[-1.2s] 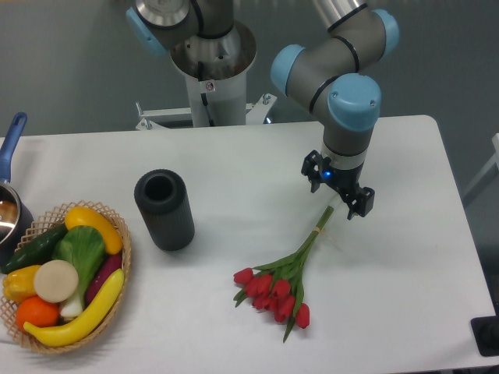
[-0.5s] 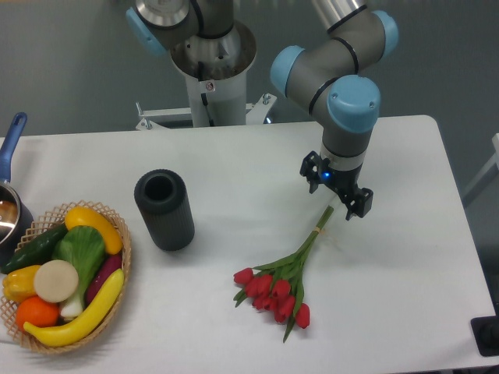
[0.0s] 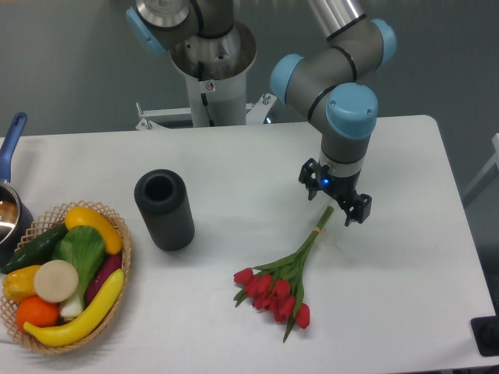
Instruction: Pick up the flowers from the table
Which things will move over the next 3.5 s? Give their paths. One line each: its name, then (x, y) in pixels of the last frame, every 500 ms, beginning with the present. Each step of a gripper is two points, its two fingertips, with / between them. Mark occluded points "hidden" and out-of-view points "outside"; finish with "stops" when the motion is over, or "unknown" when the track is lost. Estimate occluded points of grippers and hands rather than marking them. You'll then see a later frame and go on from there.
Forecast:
bunch of red tulips: (283, 280) (283, 280) (283, 280) (286, 279) (298, 272) (310, 265) (318, 258) (316, 255)
gripper: (348, 222)/(314, 199) (342, 233)/(309, 209) (324, 250)/(290, 227) (315, 256)/(292, 242) (306, 248)/(306, 248) (333, 229)/(333, 229) (338, 226)/(338, 226) (336, 223)/(336, 223)

